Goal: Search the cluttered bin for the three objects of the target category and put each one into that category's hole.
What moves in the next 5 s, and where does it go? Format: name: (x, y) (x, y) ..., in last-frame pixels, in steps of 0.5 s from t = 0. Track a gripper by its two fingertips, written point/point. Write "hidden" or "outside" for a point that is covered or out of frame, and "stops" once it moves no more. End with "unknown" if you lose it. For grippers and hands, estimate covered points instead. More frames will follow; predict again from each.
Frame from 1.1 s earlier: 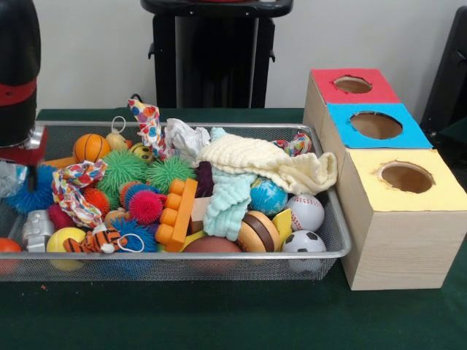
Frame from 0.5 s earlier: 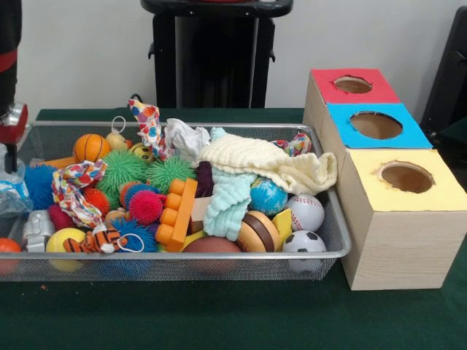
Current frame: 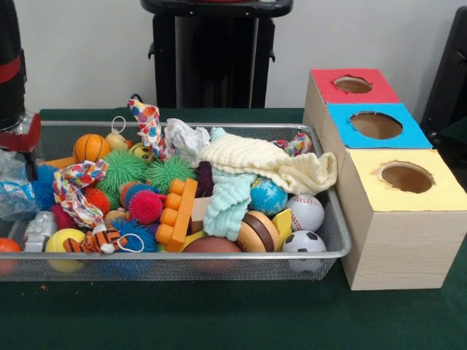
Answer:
crushed clear plastic bottle with blue label: (12, 187) (17, 190) (21, 195) (23, 192) (17, 153) (33, 104) (111, 75) (240, 72) (329, 76) (377, 81) (371, 99)
robot gripper: (0, 177)/(33, 180) (0, 181)/(35, 184) (1, 188)/(28, 191) (2, 181)/(18, 183) (1, 135)/(11, 138) (12, 83)/(24, 85) (82, 54)/(100, 54) (213, 54)/(230, 53) (307, 61)/(323, 60) (357, 66)/(371, 65) (353, 84)/(367, 84)

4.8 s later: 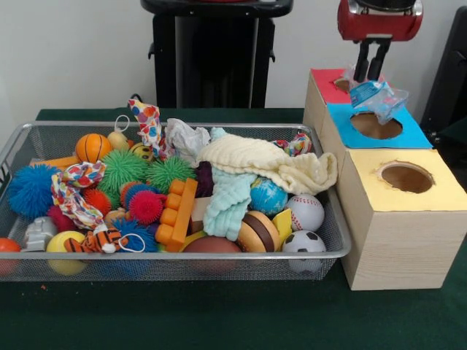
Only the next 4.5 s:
crushed clear plastic bottle with blue label: (376, 96) (363, 104) (351, 112) (353, 112) (345, 112) (347, 115) (363, 120) hidden hidden hidden
robot gripper: (358, 81)/(372, 81) (346, 88)/(359, 89) (331, 101)/(344, 102) (320, 102)/(351, 108) (312, 109)/(347, 117) (315, 115)/(351, 124) (343, 115)/(383, 121) (355, 104)/(393, 111) (355, 97)/(394, 104) (336, 102)/(379, 109)

